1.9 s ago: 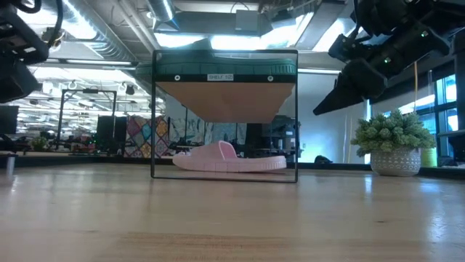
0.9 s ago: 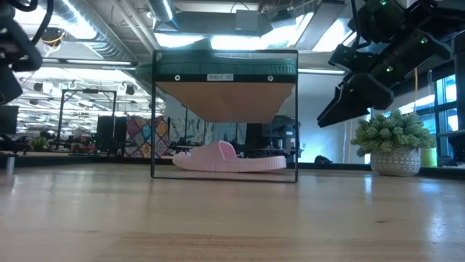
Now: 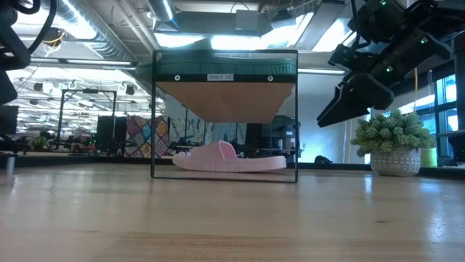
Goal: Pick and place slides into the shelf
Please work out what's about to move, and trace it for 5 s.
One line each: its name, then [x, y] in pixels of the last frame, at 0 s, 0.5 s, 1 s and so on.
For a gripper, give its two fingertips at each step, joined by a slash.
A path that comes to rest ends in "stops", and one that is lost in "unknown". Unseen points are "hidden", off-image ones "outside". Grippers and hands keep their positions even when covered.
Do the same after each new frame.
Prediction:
pink slide sandal: hidden hidden hidden hidden hidden hidden [6, 164] [4, 164] [16, 169] stops
robot's left gripper: outside outside outside outside outside outside outside outside/[15, 137] [61, 142]/[90, 115] [62, 69]/[81, 45] outside
robot's right gripper: [320, 125]/[318, 120] [320, 125]/[318, 121] [323, 128]/[320, 123] [323, 128]/[320, 123] [326, 131]/[323, 125] [325, 131]/[322, 125] [326, 131]/[322, 125] [326, 132]/[322, 125] [326, 132]/[322, 125] [325, 131]/[322, 125] [321, 127]/[320, 123]

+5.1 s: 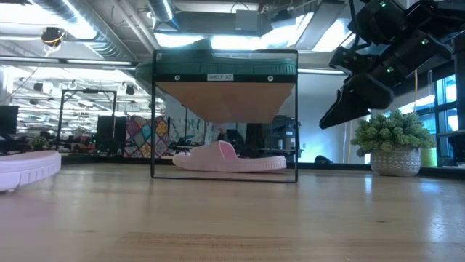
pink slide sandal: [18, 170] [18, 170] [18, 170] [18, 170] [28, 163] [25, 129] [29, 84] hidden [206, 10] [212, 11] [220, 13]
robot's left gripper: outside outside outside outside outside outside outside outside outside outside [209, 15]/[209, 15]
robot's right gripper: [321, 127]/[321, 123] [317, 122]/[322, 125] [314, 118]/[321, 124] [315, 116]/[321, 123] [315, 115]/[321, 123] [316, 114]/[322, 122] [320, 112]/[322, 120] [319, 110]/[321, 118] [314, 74]/[307, 81] outside outside

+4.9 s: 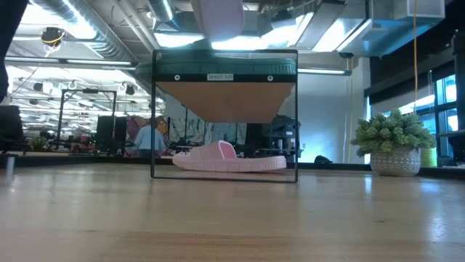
pink slide sandal: [219, 13] [225, 13] [230, 12] [235, 10] [239, 9] [241, 12] [249, 10] [307, 7] hidden [408, 14] [415, 47]
robot's left gripper: [207, 11]/[207, 10] [213, 12]/[213, 12] outside outside outside outside outside outside outside outside outside

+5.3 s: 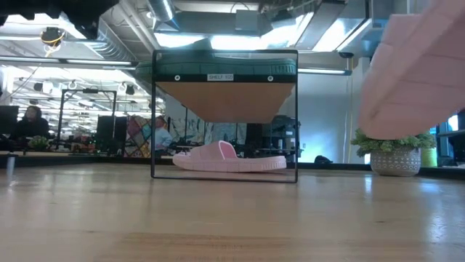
pink slide sandal: [417, 73] [407, 89] [380, 93] [356, 101] [347, 118] [344, 132] [341, 139] [339, 144] [333, 148] stops
robot's left gripper: [119, 3]/outside [119, 23]/[102, 5] [122, 28]/[108, 13] [122, 32]/[107, 17] [122, 32]/[107, 16] [122, 32]/[108, 18] [122, 31]/[108, 18] [123, 31]/[109, 19] [123, 32]/[110, 20] [123, 32]/[110, 20] [123, 37]/[109, 26]
robot's right gripper: outside outside outside/[460, 4] [412, 50]/[401, 44] [395, 80]/[384, 74] [404, 103]/[392, 97] [432, 113]/[419, 106] [426, 130]/[412, 122] [398, 135]/[384, 127] [395, 137]/[380, 130] [395, 136]/[379, 130]

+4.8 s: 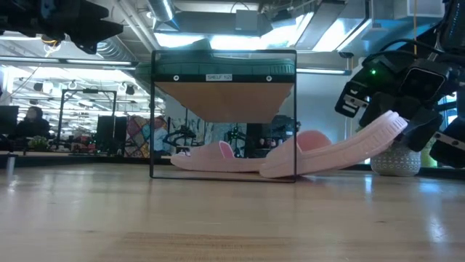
pink slide sandal: [331, 149] [331, 149] [330, 148] [326, 148] [326, 147] [324, 150] [315, 157] [307, 160] [311, 162] [312, 162] [315, 163]
pink slide sandal: [226, 159] [226, 159] [226, 159] [224, 159] [223, 159] [222, 159] [218, 159] stops
robot's left gripper: [123, 33]/[110, 20] [121, 47]/[107, 38] [121, 47]/[107, 38] [121, 47]/[107, 38] [121, 47]/[107, 38] [121, 44]/[108, 34] [121, 44]/[108, 34] [121, 48]/[107, 39] [119, 57]/[104, 49] stops
robot's right gripper: [395, 137]/[379, 130] [395, 136]/[379, 130] [393, 133]/[377, 128] [385, 135]/[371, 128] [385, 136]/[373, 126] [391, 147]/[365, 128] [378, 159]/[347, 143] [361, 175]/[334, 162] [369, 175]/[339, 162] [368, 175]/[339, 162] [364, 172]/[335, 161]

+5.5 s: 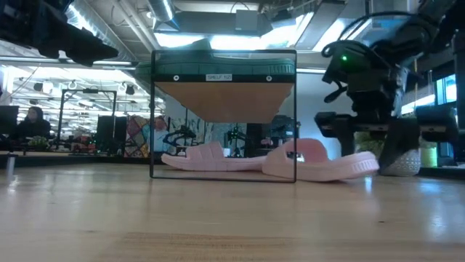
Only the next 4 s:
pink slide sandal: [318, 163] [334, 164] stops
robot's left gripper: [118, 58]/[104, 51] [116, 66]/[101, 60] [116, 66]/[101, 60] [116, 66]/[101, 60] [115, 68]/[100, 62] [110, 83]/[93, 78] [108, 83]/[91, 79] [103, 83]/[83, 77] [102, 86]/[81, 81]
robot's right gripper: [382, 174]/[348, 170] [408, 148]/[369, 151] [383, 102]/[366, 123] [391, 68]/[393, 102] [390, 118]/[424, 130] [367, 124]/[400, 136] [376, 148]/[411, 156] [375, 148]/[412, 156] [378, 151]/[415, 159]

